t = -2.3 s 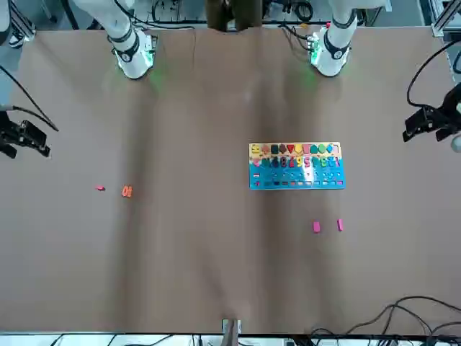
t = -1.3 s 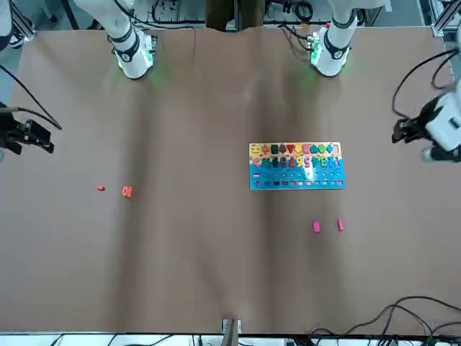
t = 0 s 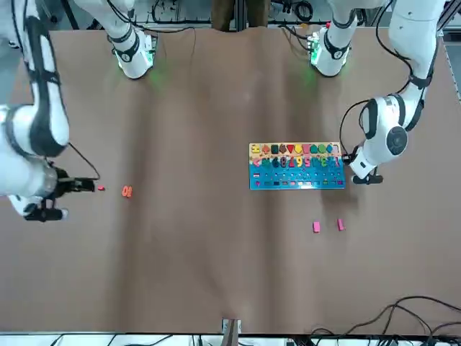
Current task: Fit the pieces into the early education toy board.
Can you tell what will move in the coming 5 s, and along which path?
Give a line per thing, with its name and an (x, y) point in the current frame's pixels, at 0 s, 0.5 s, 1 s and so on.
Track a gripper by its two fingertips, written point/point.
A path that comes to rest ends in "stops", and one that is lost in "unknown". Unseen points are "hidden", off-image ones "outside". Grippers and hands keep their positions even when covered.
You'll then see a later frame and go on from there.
colorful shape and number puzzle board: (297, 166) (293, 166) (277, 167) (253, 169) (234, 172) (217, 173) (206, 174) stops
left gripper: (94, 191)/(94, 182) (109, 193)/(109, 184) (121, 195)/(121, 186) (130, 193)/(130, 183) (131, 194)/(131, 184) stops
right gripper: (345, 164)/(344, 156) (337, 164)/(337, 157) (321, 165)/(320, 158) (295, 166)/(295, 159) (276, 168)/(276, 161) (260, 169)/(259, 162) (248, 168)/(247, 162) (248, 172)/(247, 164) (273, 188)/(272, 180) (306, 216)/(305, 207) (312, 229)/(312, 220)

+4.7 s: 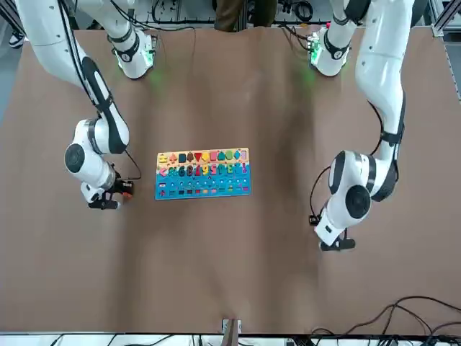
orange number 10 piece: (127, 191) (130, 190) (148, 179) (166, 168) (173, 168) stops
left gripper: (132, 195)/(132, 186) (135, 192)/(135, 183) (153, 181)/(153, 172) (172, 169)/(171, 161) (180, 171)/(179, 163) (180, 174)/(179, 166) (179, 174)/(178, 166) stops
right gripper: (313, 226)/(313, 217) (312, 231)/(311, 222) (312, 231)/(311, 222) (312, 231)/(311, 221) (313, 230)/(312, 221) (313, 230)/(312, 221) (313, 230)/(312, 221) (312, 229)/(312, 220) (312, 227)/(311, 219) (305, 216)/(304, 207) (280, 189)/(279, 181)

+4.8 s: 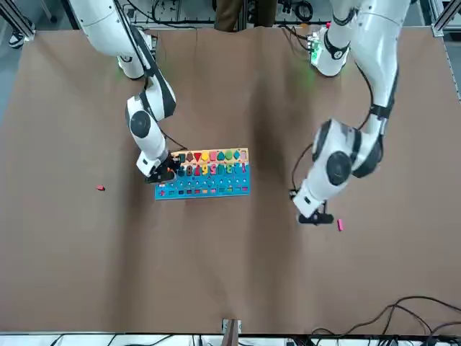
left gripper: (177, 172)/(176, 164) (176, 171)/(174, 163) (176, 170)/(174, 162) (176, 169)/(174, 161) (176, 169)/(174, 161) (176, 166)/(174, 157) (173, 164)/(172, 154) (153, 173)/(154, 163) (125, 185)/(127, 176) (107, 193)/(109, 185) (105, 194)/(107, 186)
right gripper: (295, 200)/(294, 192) (259, 173)/(258, 164) (241, 158)/(241, 149) stops

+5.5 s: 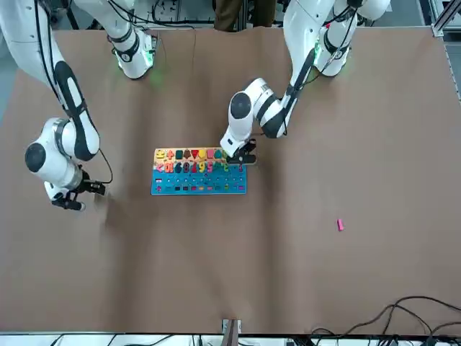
left gripper: (103, 195)/(104, 187) (104, 194)/(105, 186) (104, 193)/(105, 185) (104, 192)/(106, 184) (104, 191)/(105, 184) (104, 191)/(105, 184) (103, 191)/(104, 185) (106, 190)/(107, 184) (115, 189)/(116, 182) (132, 186)/(133, 179) (149, 182)/(150, 176)
right gripper: (238, 158)/(238, 149) (260, 175)/(259, 165) (282, 191)/(280, 182) (302, 206)/(300, 197) (317, 213)/(315, 203) (332, 219)/(330, 210) (339, 224)/(337, 215) (339, 227)/(337, 217) stops

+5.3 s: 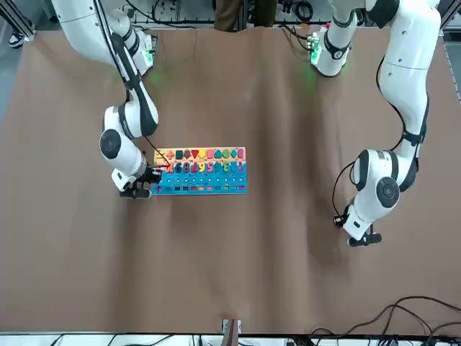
pink number 1 piece: (340, 225) (327, 216) (316, 208) hidden hidden hidden hidden hidden hidden hidden hidden
right gripper: (339, 227)/(338, 219) (326, 218)/(324, 210) (309, 206)/(308, 198) (281, 183)/(279, 175) (265, 173)/(263, 165) (252, 166)/(250, 158) (241, 161)/(239, 153) (238, 167)/(238, 159) (238, 169)/(238, 161) stops

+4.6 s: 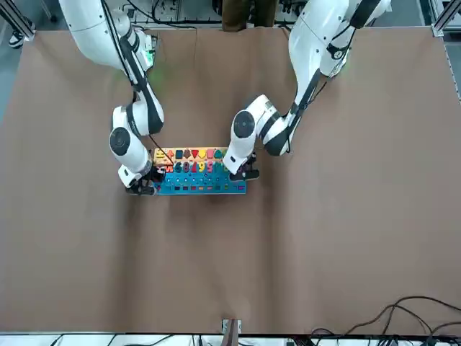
left gripper: (163, 180)/(164, 174) (163, 180)/(164, 174) (164, 180)/(164, 173) (164, 180)/(165, 173) (158, 181)/(159, 173) (152, 182)/(153, 172) (105, 177)/(106, 168) (73, 154)/(74, 146) (60, 151)/(62, 143) (52, 153)/(53, 146) (47, 155)/(48, 148)
right gripper: (238, 170)/(238, 162) (238, 170)/(238, 162) (238, 171)/(238, 162) (238, 171)/(238, 162) (237, 171)/(237, 161) (236, 171)/(236, 161) (246, 177)/(245, 167) (285, 187)/(282, 177) (324, 169)/(322, 159) (362, 144)/(361, 134) (385, 128)/(385, 120)

